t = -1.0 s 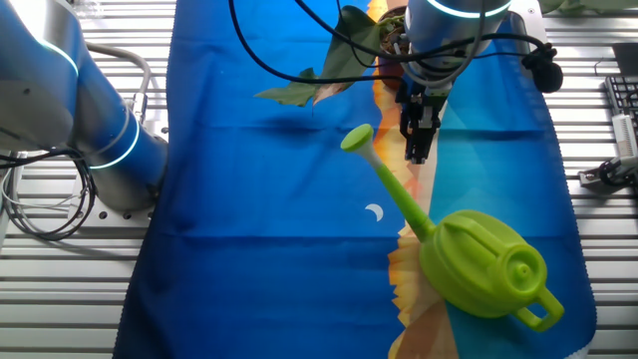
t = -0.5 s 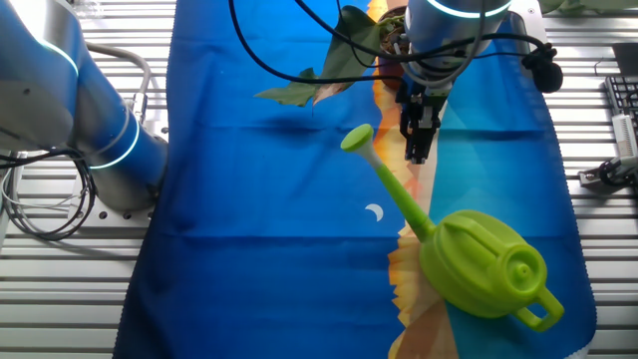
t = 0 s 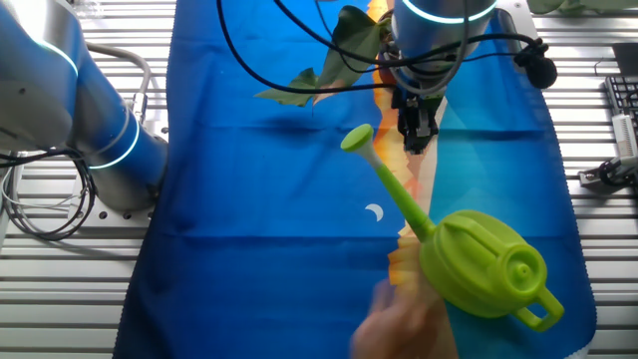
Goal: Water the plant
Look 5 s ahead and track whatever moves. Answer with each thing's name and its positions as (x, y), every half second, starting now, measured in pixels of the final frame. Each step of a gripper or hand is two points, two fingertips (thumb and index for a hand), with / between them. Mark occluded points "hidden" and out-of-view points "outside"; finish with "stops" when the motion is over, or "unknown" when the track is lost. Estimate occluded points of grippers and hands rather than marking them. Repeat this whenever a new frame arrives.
human hand: (384, 282)/(411, 277) (399, 257)/(425, 254) (384, 297)/(410, 296) outside outside outside outside outside outside outside outside
gripper: (404, 118)/(411, 149) (408, 132)/(409, 137) (408, 134)/(408, 134) (409, 134)/(409, 134) (416, 133)/(416, 133) (417, 132)/(417, 132) (420, 131)/(420, 131) (422, 141)/(422, 141) (425, 146)/(425, 146) (430, 152)/(430, 152) (434, 158)/(434, 158)

